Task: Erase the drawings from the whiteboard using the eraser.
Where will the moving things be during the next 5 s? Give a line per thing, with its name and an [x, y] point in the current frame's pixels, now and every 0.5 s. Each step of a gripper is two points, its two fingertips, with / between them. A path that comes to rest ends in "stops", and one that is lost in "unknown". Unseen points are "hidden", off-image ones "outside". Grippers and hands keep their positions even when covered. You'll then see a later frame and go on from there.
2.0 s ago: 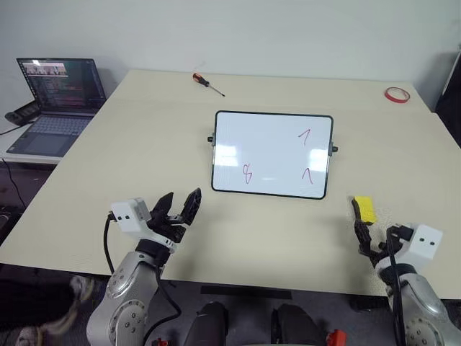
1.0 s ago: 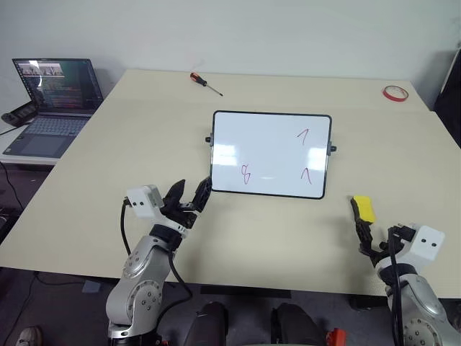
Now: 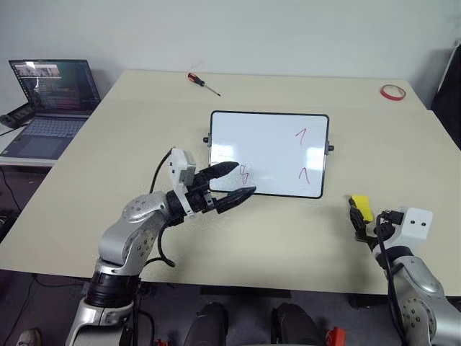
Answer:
yellow and black eraser: [360, 208] [357, 207] [357, 207] [357, 207] [357, 207] [357, 207] [359, 205] [367, 195] [352, 151] [330, 128] [307, 125]
left gripper: [238, 164]/[256, 188] [255, 181]/[262, 212] [258, 187]/[261, 220] [259, 190]/[260, 223] [261, 189]/[262, 222] [261, 188]/[262, 221] [261, 187]/[263, 219] [275, 162]/[281, 199] [252, 140]/[270, 169] [238, 152]/[260, 175] [236, 153]/[259, 175]
right gripper: [352, 206]/[383, 215] [347, 203]/[379, 210] [343, 201]/[376, 206] [339, 202]/[372, 206] [341, 201]/[373, 205] [345, 200]/[370, 203] [348, 197]/[368, 200] [354, 187]/[375, 190] [341, 143]/[361, 146] [319, 121]/[339, 124] [296, 121]/[316, 121]

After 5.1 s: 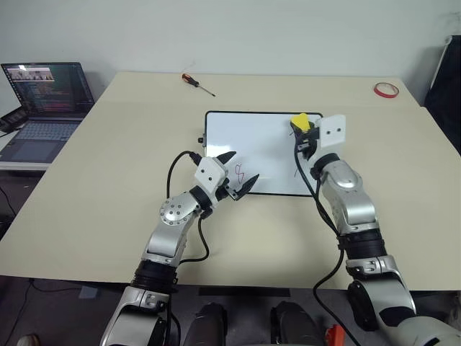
yellow and black eraser: [303, 125] [301, 131] [303, 134] [301, 132] [302, 141] [312, 154] [339, 171] [356, 208] [344, 195] [310, 167] [305, 166]
left gripper: [236, 152]/[259, 174] [236, 156]/[259, 179] [236, 158]/[260, 180] [237, 157]/[261, 180] [236, 159]/[259, 181] [235, 164]/[258, 186] [237, 172]/[259, 195] [230, 178]/[253, 201] [230, 176]/[252, 199] [231, 171]/[253, 194] [230, 170]/[253, 194]
right gripper: [291, 122]/[311, 121] [291, 131]/[309, 126] [292, 135]/[311, 130] [290, 132]/[309, 128] [291, 141]/[311, 137] [300, 152]/[321, 149] [324, 166]/[346, 164] [340, 199]/[363, 199] [328, 187]/[351, 186] [296, 162]/[317, 158] [292, 162]/[312, 157]

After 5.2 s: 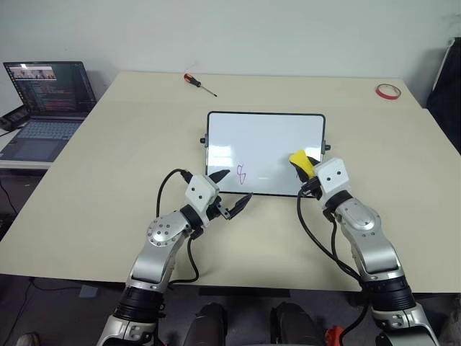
yellow and black eraser: [303, 166] [308, 174] [313, 186] [310, 185] [304, 175] [314, 186] [322, 185] [338, 213] [344, 213] [320, 178] [296, 168]
left gripper: [230, 170]/[253, 193] [231, 169]/[254, 192] [231, 168]/[254, 191] [230, 168]/[253, 191] [229, 169]/[252, 193] [229, 172]/[252, 195] [228, 174]/[251, 196] [210, 182]/[235, 201] [203, 179]/[230, 198] [198, 178]/[225, 194] [197, 179]/[225, 196]
right gripper: [290, 162]/[310, 156] [296, 172]/[315, 165] [304, 187]/[321, 179] [300, 186]/[317, 177] [293, 176]/[310, 167] [304, 186]/[321, 178] [308, 181]/[329, 177] [321, 207]/[344, 205] [328, 207]/[350, 204] [303, 173]/[325, 170] [282, 165]/[301, 160]

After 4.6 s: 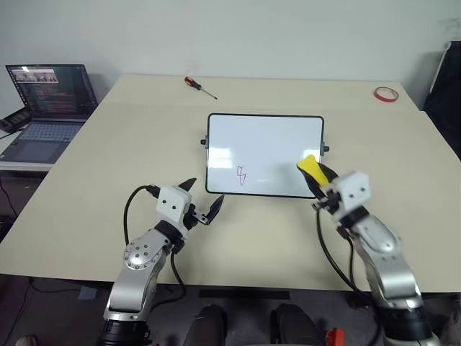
yellow and black eraser: [313, 171] [291, 167] [269, 163] [254, 156] [251, 161] [251, 170] [253, 172] [256, 167] [253, 188] [253, 172] [261, 166]
left gripper: [196, 178]/[224, 194] [197, 180]/[225, 196] [199, 182]/[227, 198] [202, 182]/[228, 199] [202, 181]/[229, 198] [202, 182]/[229, 198] [202, 185]/[228, 202] [201, 188]/[228, 205] [202, 187]/[228, 204] [202, 185]/[229, 202] [205, 178]/[232, 197]
right gripper: [297, 165]/[319, 162] [278, 165]/[297, 159] [259, 165]/[274, 156] [246, 159]/[259, 148] [244, 165]/[256, 153] [244, 175]/[255, 162] [245, 176]/[257, 163] [249, 171]/[259, 158] [246, 192]/[255, 178] [246, 175]/[257, 163] [251, 168]/[265, 157]

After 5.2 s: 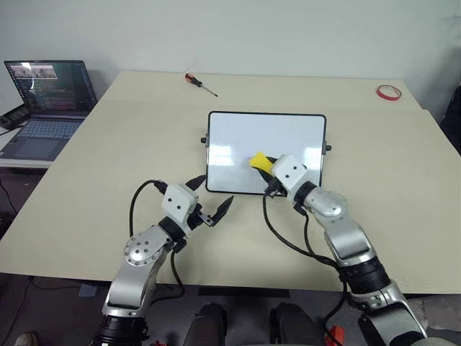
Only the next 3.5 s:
yellow and black eraser: [264, 165] [327, 177] [368, 195] [361, 199] [356, 201] [353, 206] stops
left gripper: [207, 175]/[233, 195] [244, 169]/[261, 198] [290, 175]/[296, 211] [298, 181]/[302, 216] [296, 181]/[300, 216] [288, 176]/[295, 209] [228, 150]/[253, 173] [168, 190]/[201, 198]
right gripper: [253, 167]/[268, 156] [314, 178]/[334, 172] [357, 196]/[378, 193] [351, 200]/[371, 197] [345, 199]/[369, 197] [344, 196]/[379, 195] [366, 192]/[412, 192] [372, 219]/[418, 219]

